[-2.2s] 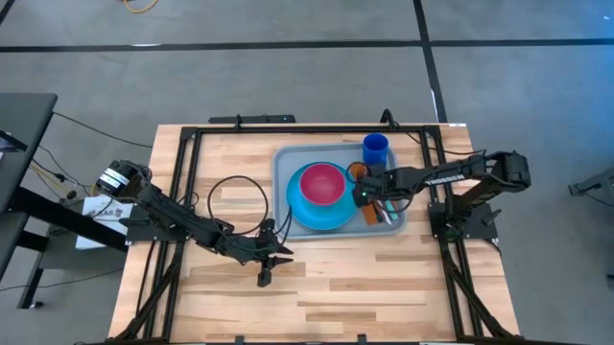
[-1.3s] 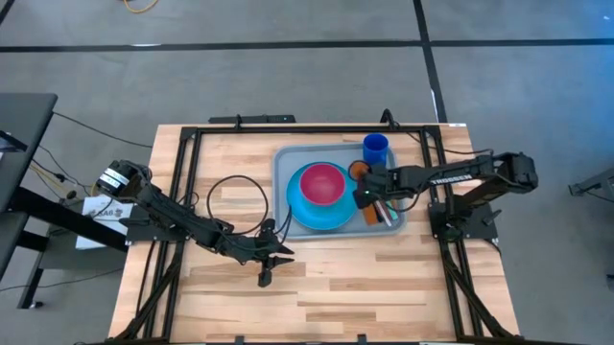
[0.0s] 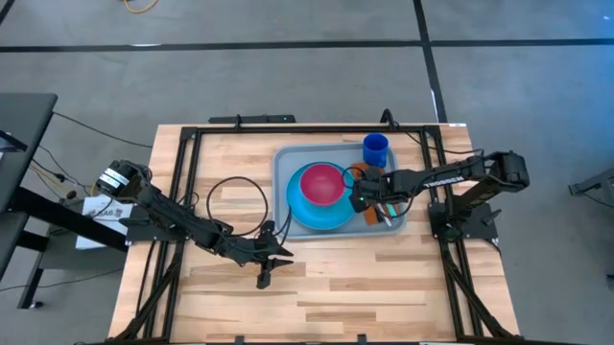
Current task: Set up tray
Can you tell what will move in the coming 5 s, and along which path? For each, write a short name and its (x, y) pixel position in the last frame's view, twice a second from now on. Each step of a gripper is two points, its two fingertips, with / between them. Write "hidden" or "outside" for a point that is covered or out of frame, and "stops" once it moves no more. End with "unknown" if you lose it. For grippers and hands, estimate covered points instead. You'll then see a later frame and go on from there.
robot's left gripper: (294, 256)/(293, 261) (293, 256)/(293, 261) (293, 255)/(293, 261) (293, 254)/(293, 260) (247, 195)/(248, 201) (214, 190)/(214, 195) (233, 199)/(233, 205) (235, 198)/(236, 203) (240, 207)/(240, 213) (243, 208)/(243, 213) (238, 206)/(237, 212)
robot's right gripper: (369, 191)/(369, 191) (369, 190)/(369, 190) (372, 190)/(372, 190) (364, 188)/(364, 188) (374, 187)/(374, 187) (373, 205)/(373, 205) (374, 200)/(374, 200) (381, 193)/(381, 193) stops

